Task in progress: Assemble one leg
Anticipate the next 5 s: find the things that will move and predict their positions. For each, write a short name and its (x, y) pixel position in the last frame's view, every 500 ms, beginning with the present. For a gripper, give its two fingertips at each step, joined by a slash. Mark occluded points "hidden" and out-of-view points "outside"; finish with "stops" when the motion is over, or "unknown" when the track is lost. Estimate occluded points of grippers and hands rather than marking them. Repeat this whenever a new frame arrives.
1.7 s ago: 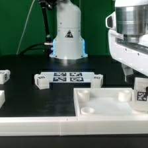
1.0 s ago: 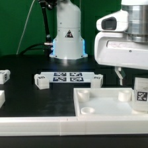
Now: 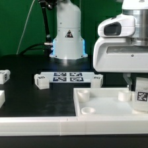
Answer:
gripper: (136, 90)/outside (135, 90)/outside (139, 89)/outside (143, 89)/(146, 94) (141, 86)/outside (133, 85)/outside (128, 87)/outside (126, 91)/outside (134, 92)/outside (133, 92)/(147, 94) (132, 90)/(141, 95)

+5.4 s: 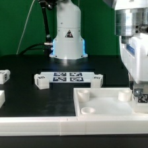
gripper: (135, 89)/(137, 94) (136, 89)/(135, 94) (136, 87)/(138, 97) (129, 87)/(147, 96) (128, 89)/outside (125, 91)/outside (133, 91)/(147, 92) (133, 91)/(147, 93) (134, 90)/(144, 94) (137, 90)/(140, 94) (142, 89)/(141, 94)

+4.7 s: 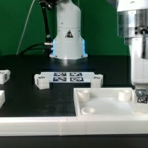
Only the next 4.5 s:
gripper: (141, 89)/(141, 94) (140, 89)/(139, 93) (137, 87)/(143, 96) (131, 87)/outside (127, 89)/outside (125, 91)/outside (132, 91)/(147, 92) (133, 90)/(146, 93) (135, 90)/(143, 94) (139, 90)/(139, 94)

